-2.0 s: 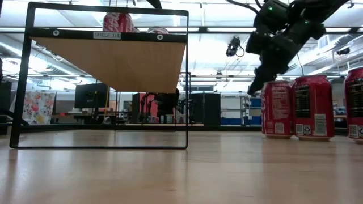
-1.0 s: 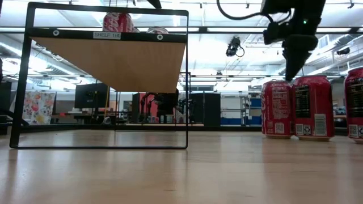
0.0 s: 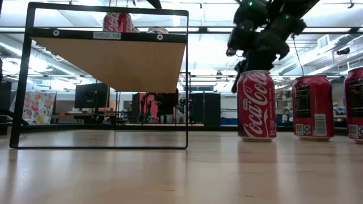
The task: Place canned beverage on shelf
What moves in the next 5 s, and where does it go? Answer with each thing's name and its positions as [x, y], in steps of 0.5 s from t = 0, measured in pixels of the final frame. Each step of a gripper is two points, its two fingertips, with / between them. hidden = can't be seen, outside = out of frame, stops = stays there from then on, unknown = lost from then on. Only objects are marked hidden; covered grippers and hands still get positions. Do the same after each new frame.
red Coca-Cola can with white lettering: [256, 106] [256, 106] [256, 106] [250, 99] [241, 87] [231, 75] [209, 36] [170, 19] [162, 38] stops
robot's left gripper: [160, 10]/[160, 10] [160, 11]/[160, 10] [159, 11]/[159, 10] [159, 11]/[159, 11] [159, 11]/[159, 10] [159, 11]/[159, 10] outside outside outside outside outside
robot's right gripper: [237, 88]/[232, 92] [252, 48]/[243, 57] [244, 58]/[239, 68] [248, 69]/[244, 77] [240, 85]/[235, 90] [234, 74]/[226, 81] [207, 9]/[200, 22] outside/[166, 11] [156, 12]/[155, 24] outside/[158, 9] [184, 26]/[182, 34]

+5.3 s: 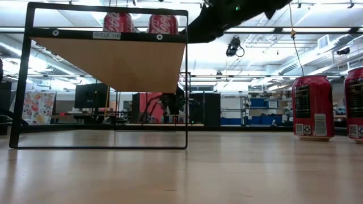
red Coke Zero can with black lettering: [313, 108] [313, 108] [313, 108] [313, 108] [313, 108] [313, 108] [290, 108] [254, 108] [251, 107] [245, 107] [245, 107]
robot's left gripper: [163, 2]/outside outside outside outside outside outside outside stops
robot's right gripper: [180, 37]/[182, 42] [178, 38]/[182, 44] [234, 33]/[228, 45] [284, 68]/[273, 77] [312, 75]/[301, 78] [321, 77]/[316, 78] [308, 93]/[302, 95] [261, 103]/[259, 104] [273, 107]/[265, 114] [283, 79]/[265, 100] [273, 102]/[256, 102]

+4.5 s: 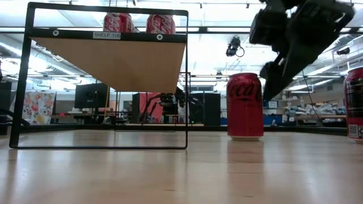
red Coke Zero can with black lettering: [245, 107] [245, 107] [237, 105] [237, 105] [237, 105] [245, 104] [247, 103] [238, 102] [237, 101] [227, 103] [225, 105]
robot's right gripper: [283, 79]/[265, 100] [273, 102]/[256, 102] [284, 84]/[257, 97] [274, 100]/[253, 100] [226, 85]/[221, 85] [250, 90]/[238, 96] [269, 93]/[244, 96] [259, 96]/[227, 103] [256, 92]/[218, 101] [232, 103]/[216, 107] [219, 105]/[220, 107]

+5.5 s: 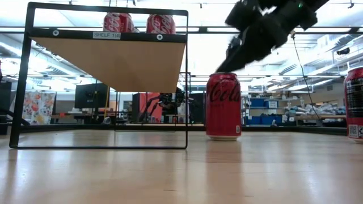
red Coke Zero can with black lettering: [223, 107] [223, 107] [222, 107] [221, 107] [221, 108] [222, 108] [218, 108] [214, 108] [214, 108] [214, 108] [218, 103]
robot's right gripper: [223, 71]/[214, 77] [215, 52]/[206, 63] [217, 65]/[196, 74] [215, 89]/[205, 92] [211, 94]/[216, 100] [212, 66]/[206, 75] [224, 67]/[212, 76] [219, 72]/[203, 81] [224, 54]/[209, 64] [224, 84]/[209, 94] [214, 103]/[199, 111]

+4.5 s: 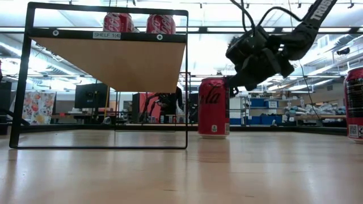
red Coke Zero can with black lettering: [214, 108] [218, 103] [222, 97] [226, 72] [207, 10] [164, 8] [154, 7] stops
robot's right gripper: [224, 84]/[209, 94] [214, 103]/[199, 111] [211, 110]/[202, 115] [222, 73]/[212, 85] outside/[194, 20] outside/[152, 22] [146, 11]/[146, 33] [148, 0]/[147, 24] outside outside outside/[179, 13]

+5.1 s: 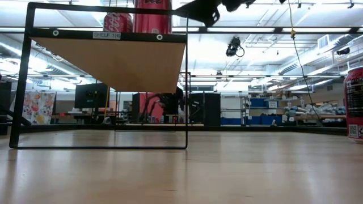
red Coke Zero can with black lettering: [153, 7] [132, 9] [125, 12] [124, 12] [116, 13] stops
robot's right gripper: outside/[177, 13] outside/[153, 17] outside/[146, 13] [155, 2]/[149, 26] [144, 13]/[142, 33] [142, 14]/[142, 33] outside/[159, 19] [250, 34]/[229, 44] [321, 59]/[300, 67] [349, 79]/[328, 81] [335, 83]/[324, 78]

